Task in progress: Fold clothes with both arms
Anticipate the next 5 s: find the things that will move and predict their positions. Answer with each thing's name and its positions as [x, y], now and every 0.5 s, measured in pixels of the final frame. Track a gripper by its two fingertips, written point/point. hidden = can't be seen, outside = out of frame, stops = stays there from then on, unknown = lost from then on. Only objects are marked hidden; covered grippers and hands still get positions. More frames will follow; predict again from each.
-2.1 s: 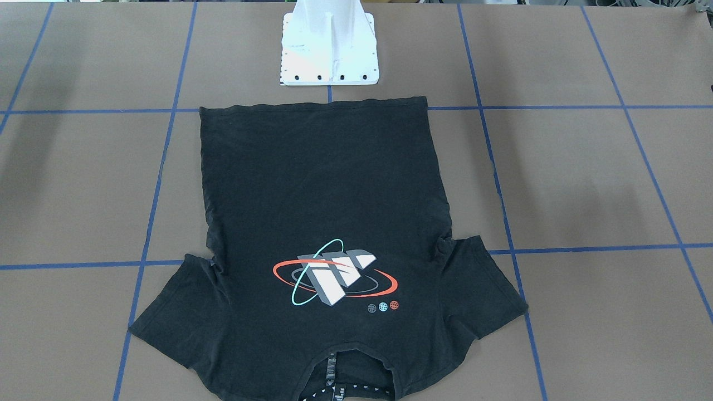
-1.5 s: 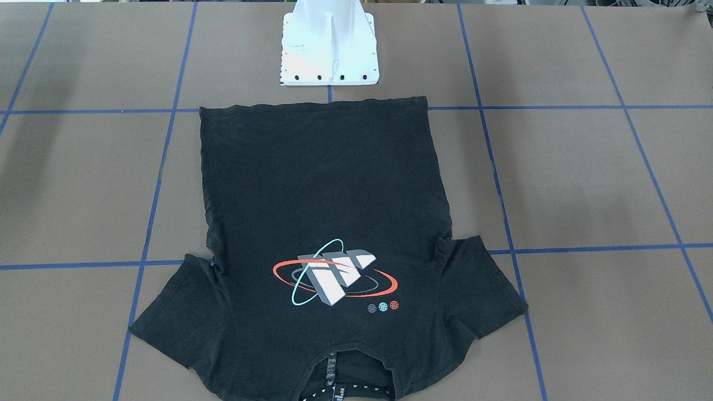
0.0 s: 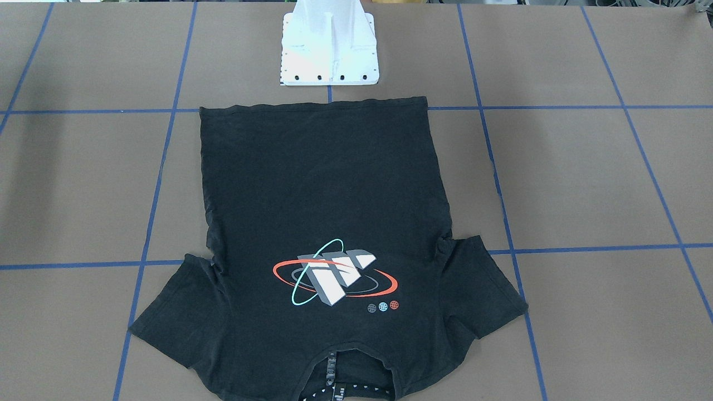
robot's left gripper: outside outside [686, 219]/[631, 191] [633, 247]/[584, 222] [615, 246]/[568, 222] [609, 247]/[562, 223] stops
robot's right gripper: outside outside outside [17, 243]/outside [124, 309]/[82, 313] [152, 327]/[114, 330] [151, 329]/[122, 331] [147, 330]/[131, 331] [146, 333]/[146, 333] [171, 328]/[171, 328] [239, 325]/[239, 325]

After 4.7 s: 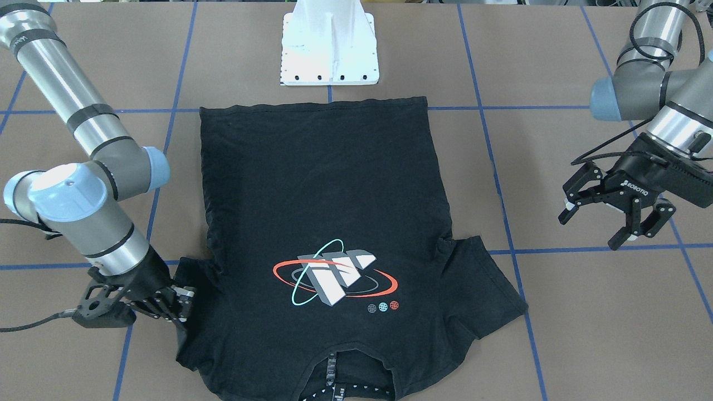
robot's left gripper: [608, 246]/[561, 223] [608, 246]/[561, 223] [608, 247]/[562, 223] [608, 248]/[562, 224] [589, 265]/[544, 250] [565, 298]/[522, 291] [543, 306]/[502, 301] [533, 314]/[500, 310] [530, 316]/[503, 313] [529, 315]/[507, 312] [527, 313]/[511, 311]
robot's right gripper: [191, 327]/[190, 327] [250, 321]/[249, 321] [287, 322]/[286, 322] [302, 322]/[287, 319] [302, 314]/[258, 307] [214, 276]/[167, 277] [162, 259]/[113, 263] stops

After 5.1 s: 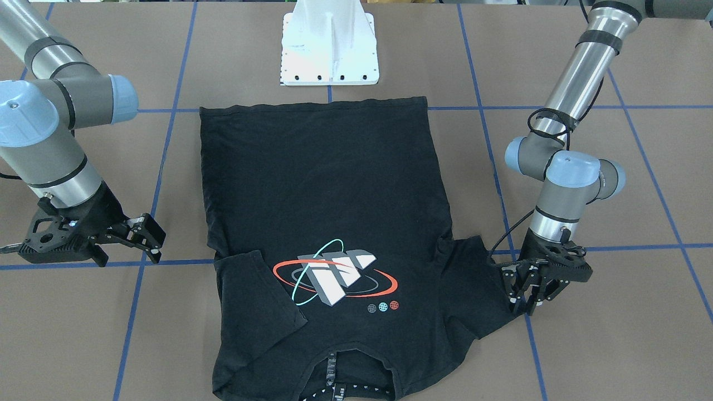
robot's left gripper: [527, 313]/[512, 311] [519, 311]/[519, 311] [497, 306]/[497, 306] [456, 295]/[456, 295] [386, 285]/[386, 285] [374, 289]/[373, 289] [389, 282]/[362, 280] [444, 217]/[402, 206] [461, 157]/[425, 147] [448, 125]/[416, 116] [432, 102]/[403, 96]
robot's right gripper: [157, 260]/[108, 263] [157, 260]/[108, 263] [157, 260]/[108, 263] [157, 260]/[109, 263] [157, 260]/[109, 263] [158, 260]/[109, 263] [158, 257]/[110, 260] [165, 211]/[120, 213] [188, 152]/[148, 154] [198, 109]/[160, 110] [205, 99]/[167, 102]

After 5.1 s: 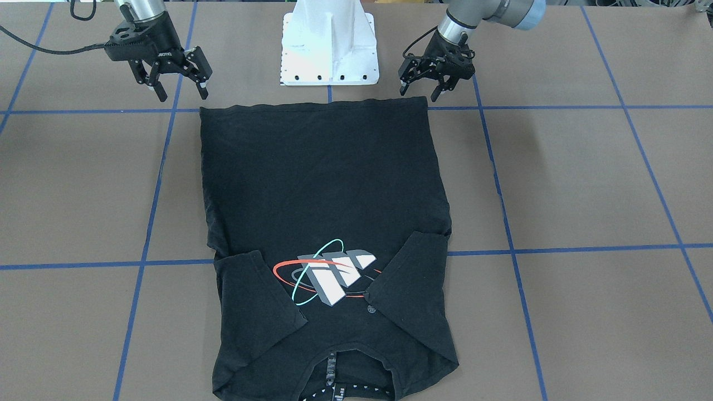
robot's left gripper: [431, 101]/[403, 95] [431, 102]/[407, 97] [429, 103]/[409, 99] [428, 104]/[410, 101] [425, 105]/[412, 103] [419, 103]/[418, 103] stops
robot's right gripper: [205, 99]/[167, 101] [206, 97]/[168, 100] [206, 97]/[168, 99] [206, 97]/[168, 99] [206, 96]/[168, 99] [206, 96]/[168, 99] [206, 97]/[168, 99] [208, 100]/[171, 101] [213, 113]/[179, 115] [211, 111]/[180, 112] [212, 109]/[190, 110]

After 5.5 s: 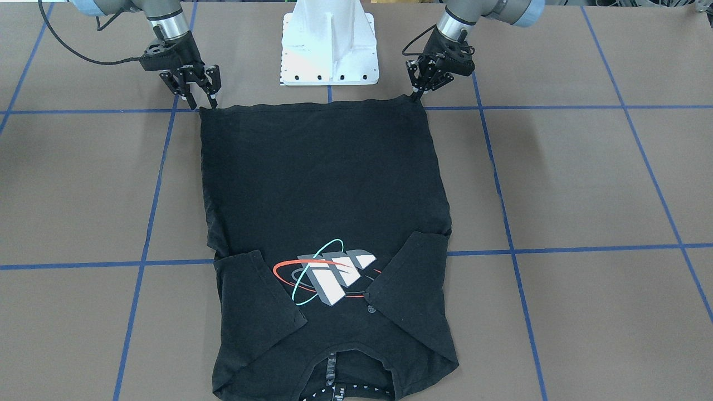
black printed T-shirt: [329, 251] [329, 251] [329, 251] [329, 250] [329, 250] [329, 223] [330, 193] [326, 171] [323, 162] [321, 177] [321, 189]
robot's left gripper: [414, 101]/[414, 101] [414, 101]/[414, 101] [415, 101]/[414, 101] [414, 101]/[414, 101] [413, 99]/[413, 99] [412, 74]/[412, 74] [423, 33]/[423, 33] [428, 7]/[428, 7] [426, 45]/[425, 45] [421, 99]/[420, 99] [425, 142]/[424, 142]
robot's right gripper: [215, 108]/[196, 109] [210, 110]/[203, 111] [210, 111]/[200, 112] [209, 112]/[202, 112] [203, 115]/[203, 115] [211, 91]/[211, 91] [225, 20]/[225, 20] outside [216, 9]/[216, 9] [205, 41]/[204, 41] [198, 73]/[197, 72]

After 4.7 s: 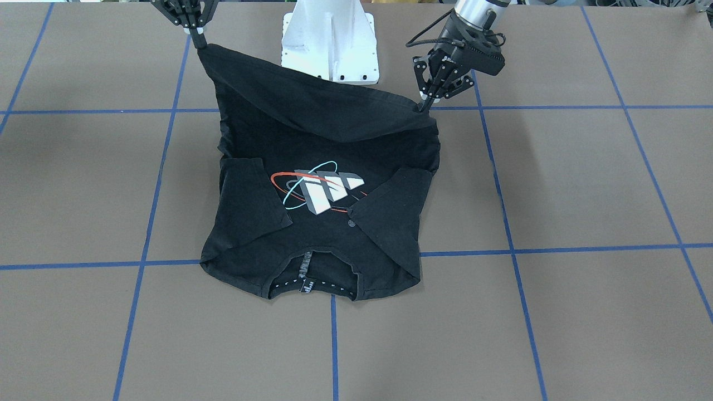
black printed T-shirt: [321, 182] [321, 192] [321, 203] [320, 212] [319, 216] [319, 221] [319, 228] [321, 235] stops
robot's left gripper: [422, 112]/[422, 112] [425, 154]/[425, 154] [426, 194]/[425, 194] [426, 235]/[426, 235] [433, 255]/[433, 255] [435, 277]/[434, 277] [445, 289]/[444, 289] [451, 296]/[450, 296] [455, 298]/[454, 298] [455, 300]/[454, 299] [455, 293]/[428, 286]
robot's right gripper: [202, 50]/[202, 50] [200, 87]/[200, 87] [207, 139]/[206, 139] [198, 181]/[197, 181] [190, 213]/[189, 213] [184, 240]/[183, 240] [174, 246]/[173, 246] [168, 249]/[168, 249] [166, 253]/[166, 253] [168, 255]/[167, 255] [190, 252]/[167, 243]

